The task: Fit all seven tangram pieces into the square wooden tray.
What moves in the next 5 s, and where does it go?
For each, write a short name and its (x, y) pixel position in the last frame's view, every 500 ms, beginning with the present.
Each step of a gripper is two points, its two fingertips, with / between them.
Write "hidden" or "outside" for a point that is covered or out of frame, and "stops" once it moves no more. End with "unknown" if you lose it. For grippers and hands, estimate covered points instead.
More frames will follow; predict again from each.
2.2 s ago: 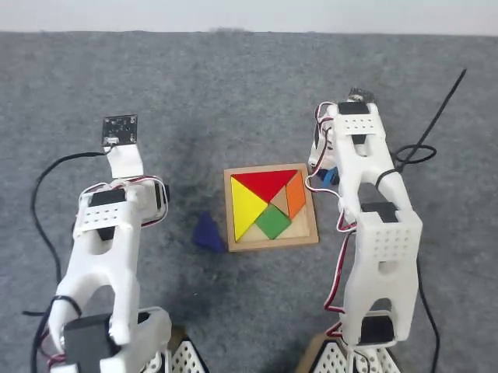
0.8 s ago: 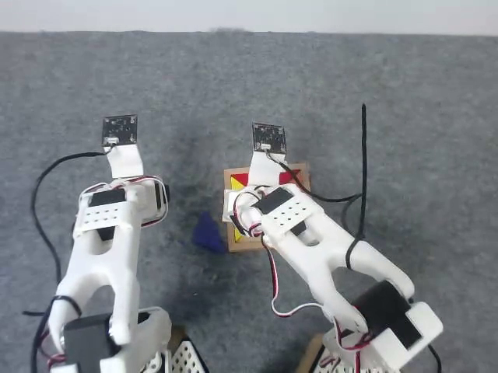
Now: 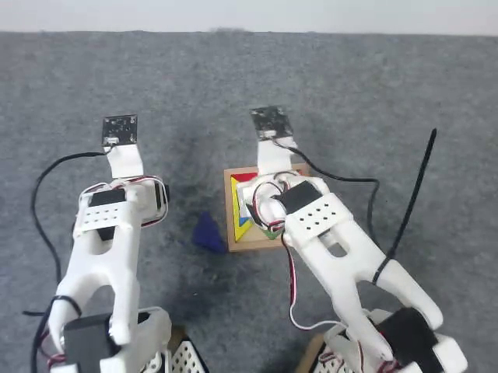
small light blue triangle: (249, 218) (245, 216) (249, 221) (257, 229) (255, 226) (253, 230) (253, 235) stops
left gripper: (140, 207)/(159, 204) (140, 207)/(159, 204) (140, 207)/(159, 204) (140, 207)/(159, 204) (140, 207)/(159, 204) (140, 207)/(159, 204) (140, 207)/(159, 204) (140, 207)/(159, 204) (141, 207)/(160, 205) (176, 219)/(198, 228) (186, 231)/(216, 245)
right gripper: (248, 215)/(263, 213) (242, 217)/(255, 210) (245, 221)/(258, 215) (253, 229)/(267, 223) (259, 224)/(273, 218) (260, 230)/(274, 224) (257, 235)/(270, 229) (250, 243)/(262, 235) (263, 238)/(276, 232) (339, 242)/(353, 239) (365, 250)/(379, 250)

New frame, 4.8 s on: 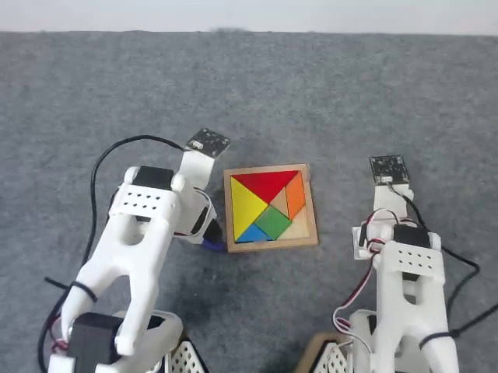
dark blue-purple triangle: (209, 235) (205, 239) (202, 235) (202, 229) (202, 222) (227, 216) (272, 219) (282, 219) (284, 215) stops
left gripper: (186, 225)/(216, 240) (185, 240)/(216, 253) (191, 231)/(213, 237) (196, 223)/(214, 230) (200, 215)/(216, 222) (228, 208)/(241, 216) (273, 210)/(285, 218) (281, 209)/(293, 218) (285, 196)/(300, 206) (276, 183)/(292, 192) (282, 197)/(294, 205)

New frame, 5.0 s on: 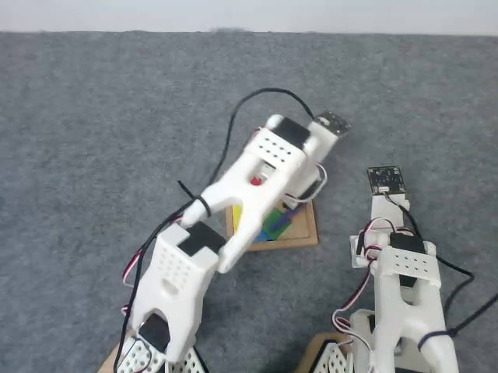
dark blue-purple triangle: (287, 216) (293, 223) (296, 227) stops
left gripper: (282, 197)/(294, 205) (288, 207)/(299, 216) (291, 215)/(301, 224) (267, 206)/(278, 213) (209, 176)/(222, 180) (170, 208)/(186, 211) (159, 217)/(173, 218) (156, 234)/(170, 236) (155, 241)/(169, 242) stops
right gripper: (363, 256)/(377, 256) (363, 256)/(377, 256) (363, 256)/(377, 256) (364, 257)/(378, 257) (366, 260)/(380, 259) (358, 252)/(372, 249) (358, 250)/(372, 248) (367, 264)/(381, 263) (372, 269)/(386, 269) stops

